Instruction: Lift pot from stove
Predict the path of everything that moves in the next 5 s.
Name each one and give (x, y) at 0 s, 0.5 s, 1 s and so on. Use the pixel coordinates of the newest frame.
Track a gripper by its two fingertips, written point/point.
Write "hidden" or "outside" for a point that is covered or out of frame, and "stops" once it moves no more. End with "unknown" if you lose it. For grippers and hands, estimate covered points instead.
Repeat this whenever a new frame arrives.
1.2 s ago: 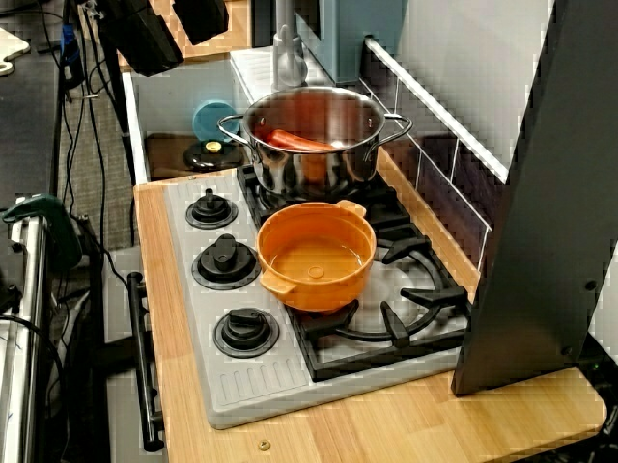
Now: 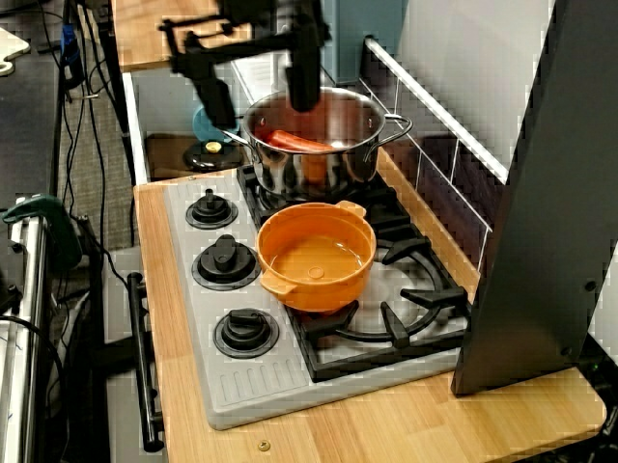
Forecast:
orange pot: (317, 257) (317, 257) (317, 257) (317, 257) (317, 257) (317, 257) (317, 257) (321, 255) (344, 247) (356, 216) (365, 189)
black robot gripper: (225, 127)/(305, 109) (243, 141)/(318, 125) (262, 154)/(331, 142) (251, 185)/(317, 178) (240, 215)/(302, 215) (241, 235)/(303, 236) (251, 246)/(315, 247) (258, 253)/(316, 252) (283, 256)/(303, 254) (293, 227)/(312, 226) (298, 204)/(318, 203)

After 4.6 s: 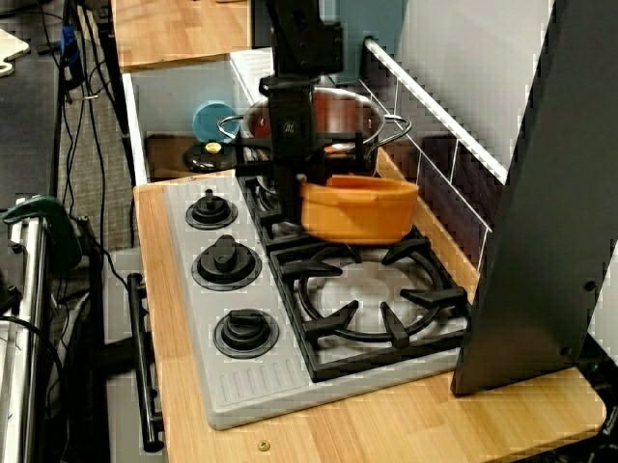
orange pot: (358, 209) (366, 180) (369, 134) (374, 91) (373, 60) (370, 34) (369, 12) (370, 4) stops
black robot gripper: (295, 222)/(314, 221) (299, 195)/(318, 194) (300, 155)/(320, 152) (304, 118)/(323, 114) (301, 91)/(320, 87) (297, 65)/(316, 61) (295, 41)/(314, 37) (296, 34)/(315, 29) (296, 33)/(315, 28) (296, 31)/(316, 26) (298, 26)/(318, 21)

